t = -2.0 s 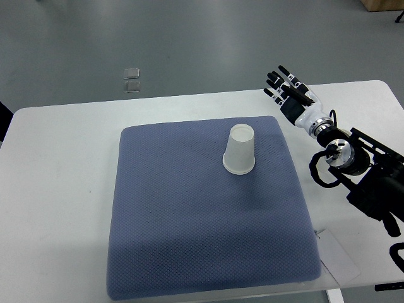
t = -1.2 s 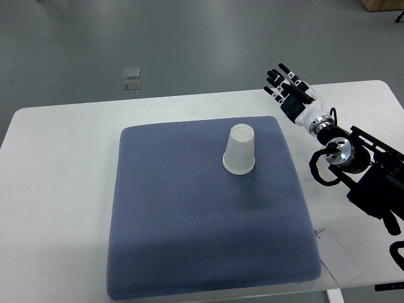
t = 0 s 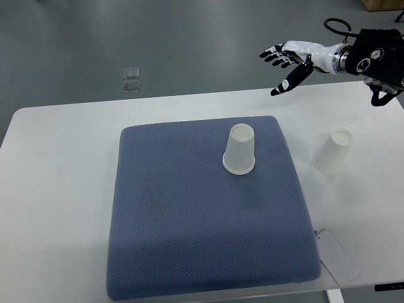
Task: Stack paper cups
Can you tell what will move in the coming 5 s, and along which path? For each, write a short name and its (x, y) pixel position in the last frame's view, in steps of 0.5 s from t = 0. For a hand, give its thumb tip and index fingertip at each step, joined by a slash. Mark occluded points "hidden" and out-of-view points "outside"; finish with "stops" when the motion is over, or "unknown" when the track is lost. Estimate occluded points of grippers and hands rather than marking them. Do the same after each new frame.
white paper cup: (333, 152) (333, 152) (333, 152) (333, 152) (333, 152) (333, 152) (332, 152) (331, 148) (335, 128) (335, 102) (319, 83)
five-fingered robot hand: (272, 94)/(260, 56) (335, 123)/(311, 95) (342, 132)/(318, 104) (344, 140)/(321, 113) (345, 150)/(324, 121) (345, 155)/(325, 126) (341, 155)/(325, 132) (339, 149)/(326, 134) (342, 129)/(330, 113) (344, 104)/(329, 87) (330, 85)/(313, 67)

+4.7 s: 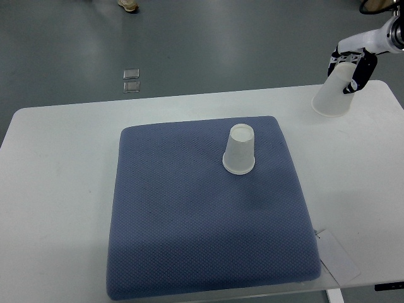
white paper cup: (335, 90) (309, 78) (282, 72) (259, 90) (251, 102) (242, 108) (239, 115) (239, 118) stops
five-fingered robot hand: (345, 92)/(328, 75) (320, 80)/(303, 62) (293, 74)/(275, 55) (270, 91)/(251, 73) (261, 102)/(243, 86) (253, 109)/(234, 92) (249, 115)/(231, 98) (249, 118)/(231, 102) stops

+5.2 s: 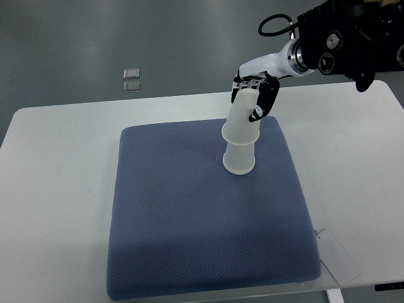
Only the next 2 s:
white paper cup: (242, 118) (241, 137) (240, 146) stops
five-fingered robot hand: (250, 121)/(232, 103) (253, 124)/(230, 97) (240, 108)/(221, 73) (227, 59)/(227, 26) (240, 40)/(253, 21)

